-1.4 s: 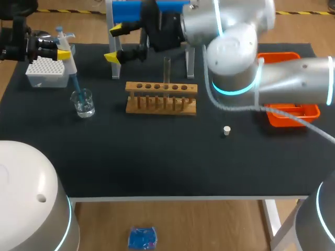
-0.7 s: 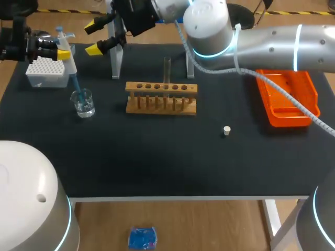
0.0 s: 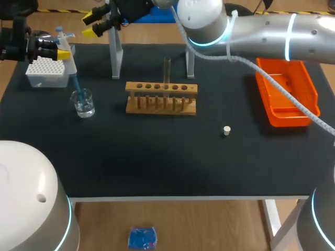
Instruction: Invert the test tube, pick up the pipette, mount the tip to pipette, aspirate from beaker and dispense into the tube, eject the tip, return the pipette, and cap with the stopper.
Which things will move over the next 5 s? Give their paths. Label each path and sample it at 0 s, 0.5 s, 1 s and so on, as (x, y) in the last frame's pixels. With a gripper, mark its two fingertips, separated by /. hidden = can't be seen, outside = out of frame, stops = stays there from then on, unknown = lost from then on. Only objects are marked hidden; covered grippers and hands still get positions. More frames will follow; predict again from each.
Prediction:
robot's right gripper: (82, 35)/(82, 24) (68, 20)/(68, 20) (58, 19)/(58, 19) (55, 22)/(55, 22) (53, 24)/(53, 24) (54, 26)/(54, 26) (54, 28)/(54, 27) (56, 31)/(56, 31) (56, 33)/(56, 33) (53, 23)/(53, 23) (63, 16)/(64, 4)

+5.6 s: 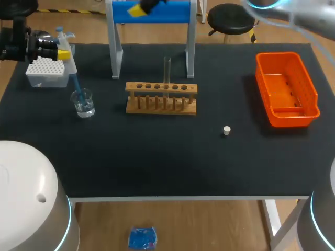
white pipette with blue tip: (70, 65) (70, 65) (70, 65) (70, 65) (70, 65) (70, 65) (70, 61) (70, 56) (69, 42) (69, 38) (69, 39)
robot's left gripper: (70, 49)/(70, 53) (70, 49)/(70, 53) (70, 49)/(70, 53) (70, 49)/(70, 53) (70, 49)/(70, 53) (70, 49)/(70, 53) (70, 49)/(70, 53) (71, 39)/(71, 44) (70, 20)/(71, 25) stops
robot's right gripper: (127, 14)/outside (193, 25)/(190, 5) (209, 51)/(205, 31) (195, 63)/(193, 46) (187, 69)/(185, 52) stops

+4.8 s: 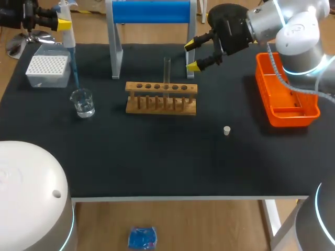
white pipette with blue tip: (69, 39) (74, 31) (104, 2) (137, 5) (156, 6) (159, 5) (161, 4) (162, 5) stops
robot's left gripper: (70, 19)/(71, 23) (72, 15)/(73, 20) outside outside outside outside outside outside outside outside outside

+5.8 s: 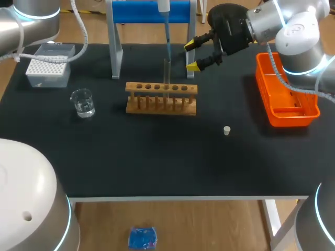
white pipette with blue tip: (164, 9) (163, 10) (162, 10) (162, 11) (162, 11) (163, 13) (163, 14) (163, 16) (162, 17) (162, 18) (163, 20)
robot's left gripper: outside outside outside outside outside outside outside outside outside outside outside/(167, 2)

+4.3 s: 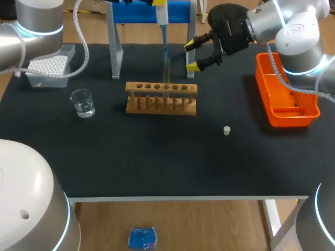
white pipette with blue tip: (162, 18) (163, 19) (163, 21) (163, 23) (164, 25) (164, 25) (165, 25) (165, 25) (166, 25) stops
robot's left gripper: outside outside/(167, 1) outside/(167, 3) (167, 1)/(167, 5) (167, 3)/(168, 7) (168, 3)/(168, 7) (169, 4)/(170, 8) (170, 4)/(170, 8) (171, 4)/(171, 9) stops

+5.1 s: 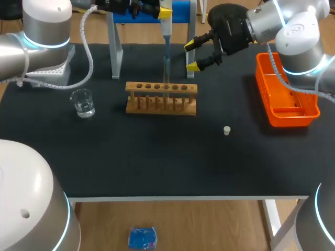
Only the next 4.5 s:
robot's right gripper: (185, 68)/(183, 51) (185, 68)/(183, 51) (185, 68)/(183, 51) (185, 68)/(183, 51) (185, 68)/(183, 51) (193, 59)/(192, 42) (203, 25)/(205, 7) outside outside outside

